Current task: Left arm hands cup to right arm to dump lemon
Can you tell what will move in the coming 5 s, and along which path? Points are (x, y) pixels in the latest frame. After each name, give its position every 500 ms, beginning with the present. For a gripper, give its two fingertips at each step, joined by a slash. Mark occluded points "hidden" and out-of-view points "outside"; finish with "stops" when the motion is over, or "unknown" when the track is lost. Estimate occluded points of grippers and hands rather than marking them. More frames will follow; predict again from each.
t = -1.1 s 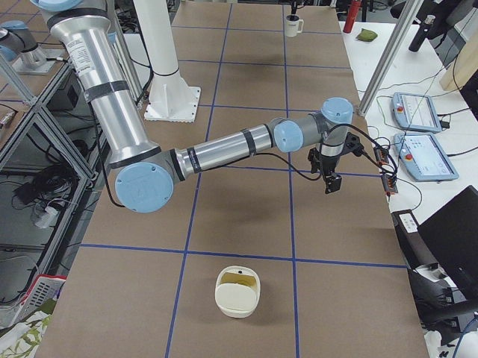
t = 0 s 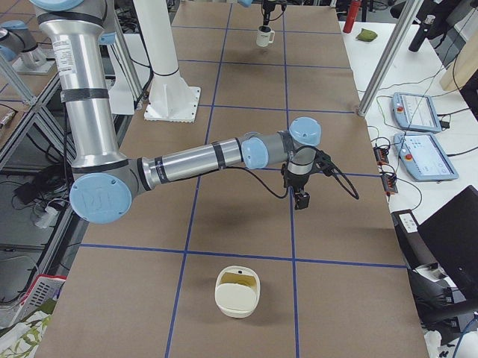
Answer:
robot's left gripper: (263, 32)/(263, 33) (260, 34)/(260, 34) (261, 27)/(261, 34) (270, 23)/(269, 31) (284, 9)/(283, 17) outside/(287, 2) outside outside/(280, 0) stops
robot's right gripper: (287, 188)/(297, 208) (286, 188)/(297, 208) (286, 189)/(296, 210) (285, 192)/(294, 212) (279, 202)/(287, 224) (269, 221)/(274, 245) (260, 225)/(263, 250) (254, 224)/(257, 250) (258, 222)/(259, 248) (263, 223)/(265, 249) (263, 214)/(265, 240)

